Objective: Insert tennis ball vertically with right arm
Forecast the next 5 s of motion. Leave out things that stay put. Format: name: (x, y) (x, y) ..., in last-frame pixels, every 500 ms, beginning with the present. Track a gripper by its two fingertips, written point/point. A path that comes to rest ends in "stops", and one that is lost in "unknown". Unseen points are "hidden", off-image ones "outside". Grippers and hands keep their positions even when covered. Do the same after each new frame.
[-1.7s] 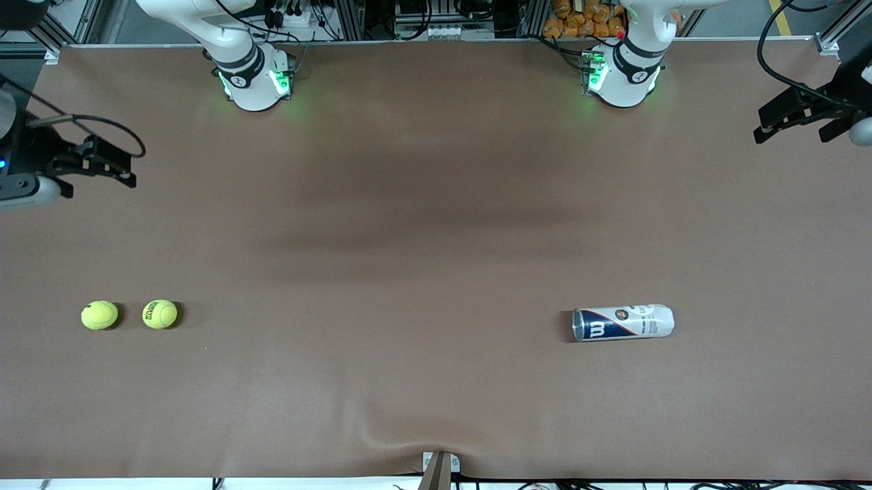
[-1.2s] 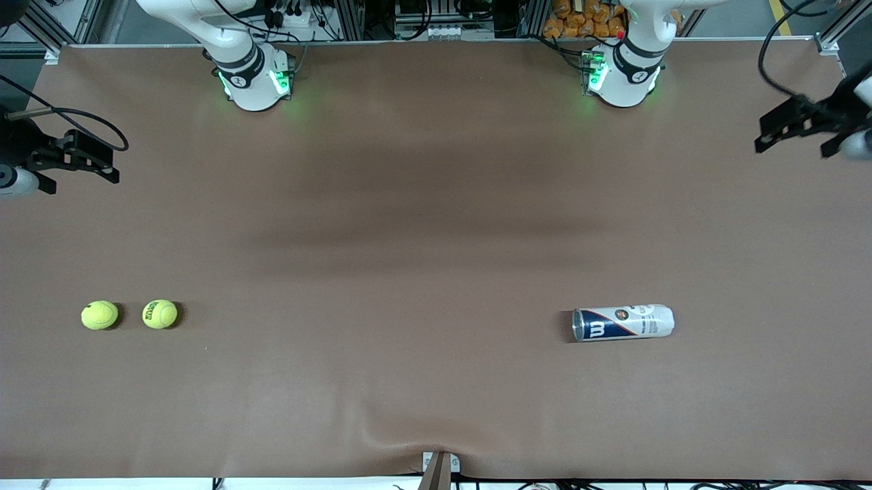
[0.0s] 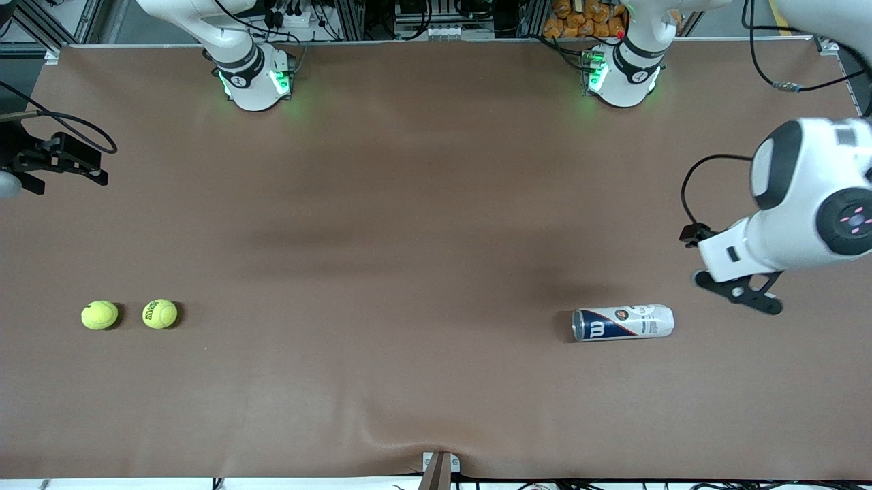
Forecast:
tennis ball can: (623, 323) (623, 323) (623, 323) (623, 323) (623, 323) (623, 325) (623, 327) (617, 329) (600, 330) (563, 324) (507, 312)
robot's left gripper: (691, 245)/(739, 264) (672, 272)/(705, 306) (646, 291)/(669, 327) (634, 302)/(651, 339) (628, 306)/(644, 341) (620, 311)/(635, 346) (620, 311)/(635, 346) (621, 317)/(632, 343) (610, 322)/(621, 348) (567, 313)/(579, 342) (504, 295)/(516, 323)
robot's right gripper: (46, 189)/(105, 180) (49, 211)/(105, 204) (59, 231)/(111, 228) (89, 258)/(136, 254) (112, 274)/(156, 271) (132, 290)/(173, 288) (129, 302)/(169, 300) (132, 309)/(171, 308) (135, 312)/(174, 310) stops

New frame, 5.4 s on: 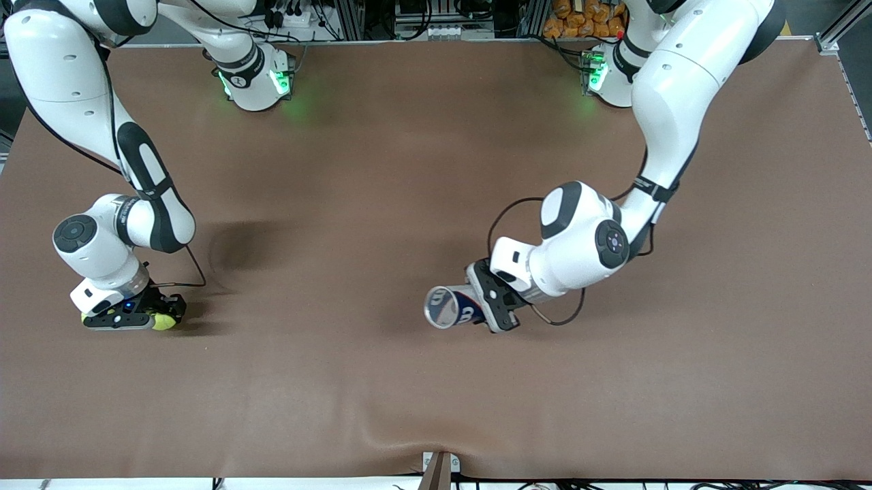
tennis ball can: (467, 305) (422, 290) (377, 274) (361, 261) (351, 249) (345, 237) (348, 239) stops
yellow tennis ball: (161, 316) (159, 294) (161, 271) (233, 250) (248, 245) (248, 245) (251, 244) (278, 234) (296, 233) (311, 235) (332, 234)
robot's left gripper: (462, 293)/(475, 322) (407, 279)/(421, 308) (372, 269)/(387, 296) (355, 259)/(371, 284) (344, 247)/(361, 271) (332, 233)/(350, 256) (340, 238)/(358, 260) stops
robot's right gripper: (149, 320)/(176, 319) (146, 319)/(175, 317) (152, 275)/(182, 271) (234, 248)/(263, 251) (240, 245)/(269, 250) (240, 245)/(269, 250) (241, 245)/(270, 250) (271, 233)/(300, 239) (289, 223)/(318, 230) (301, 235)/(328, 242) (325, 231)/(352, 238)

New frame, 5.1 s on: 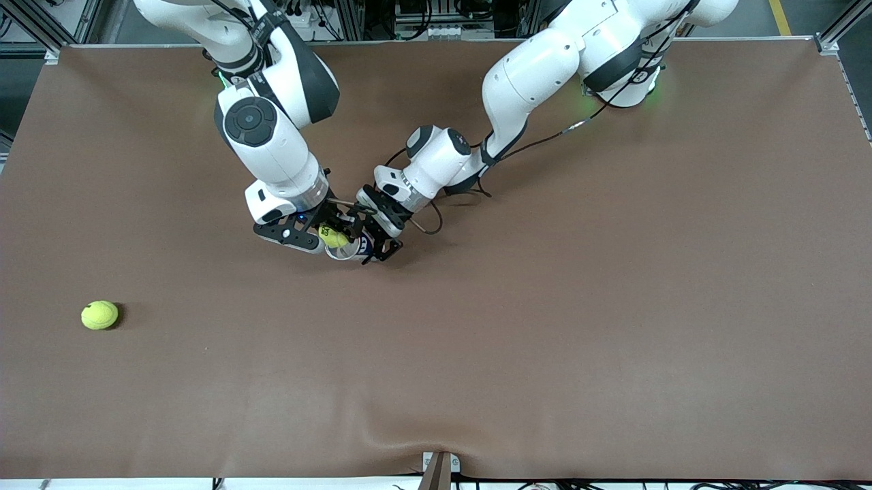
robot's right gripper: (325, 231)/(352, 238) (325, 233)/(352, 241) (322, 236)/(354, 245) (317, 234)/(355, 245) (288, 225)/(328, 236) (278, 228)/(319, 238) (186, 260)/(230, 260) (94, 291)/(137, 287) (47, 326)/(93, 317) (49, 328)/(92, 321) (71, 321)/(110, 315)

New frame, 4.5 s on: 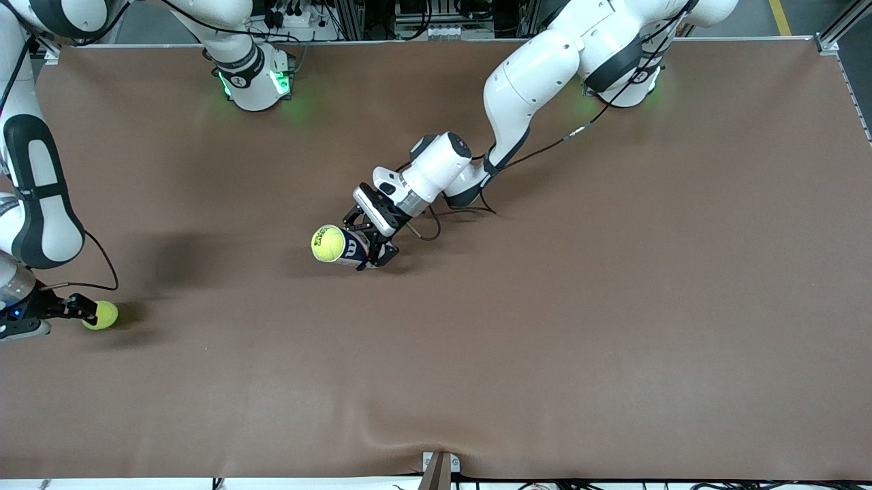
yellow tennis ball: (99, 314) (99, 314) (99, 315) (97, 314) (97, 309) (99, 306) (120, 298) (157, 284) (196, 270) (248, 255) (300, 240)
robot's right gripper: (48, 329)/(92, 321) (70, 322)/(109, 315) (77, 322)/(113, 316) (89, 320)/(115, 314) (85, 316)/(113, 307) (87, 314)/(114, 306) (87, 315)/(114, 307) (120, 303)/(149, 298) (192, 268)/(221, 272) (283, 231)/(311, 242) (296, 231)/(323, 242)

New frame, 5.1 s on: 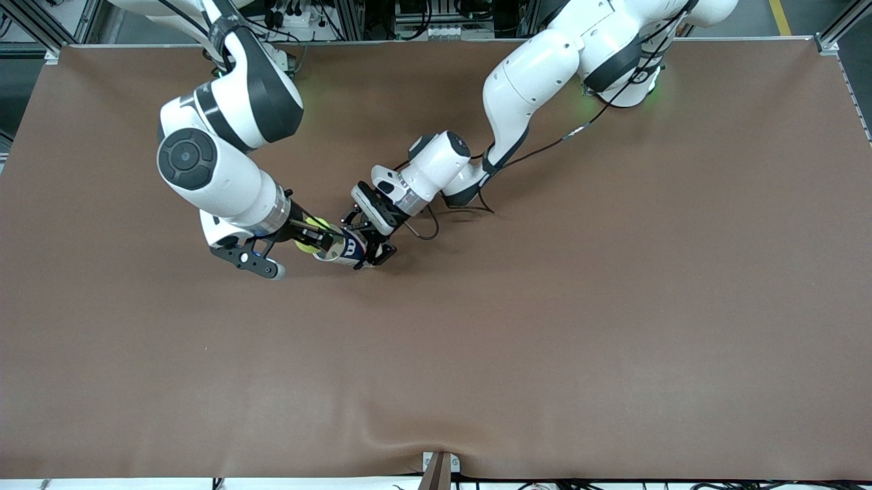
yellow tennis ball: (315, 235) (324, 240) (334, 245) (340, 246) stops
robot's right gripper: (298, 235)/(325, 246) (305, 242)/(331, 252) (299, 242)/(336, 257) (282, 242)/(321, 256) (183, 236)/(228, 243) (88, 237)/(142, 236) (91, 214)/(146, 207) (71, 202)/(128, 197) (59, 207)/(116, 204) (45, 215)/(102, 213) (31, 216)/(89, 215)

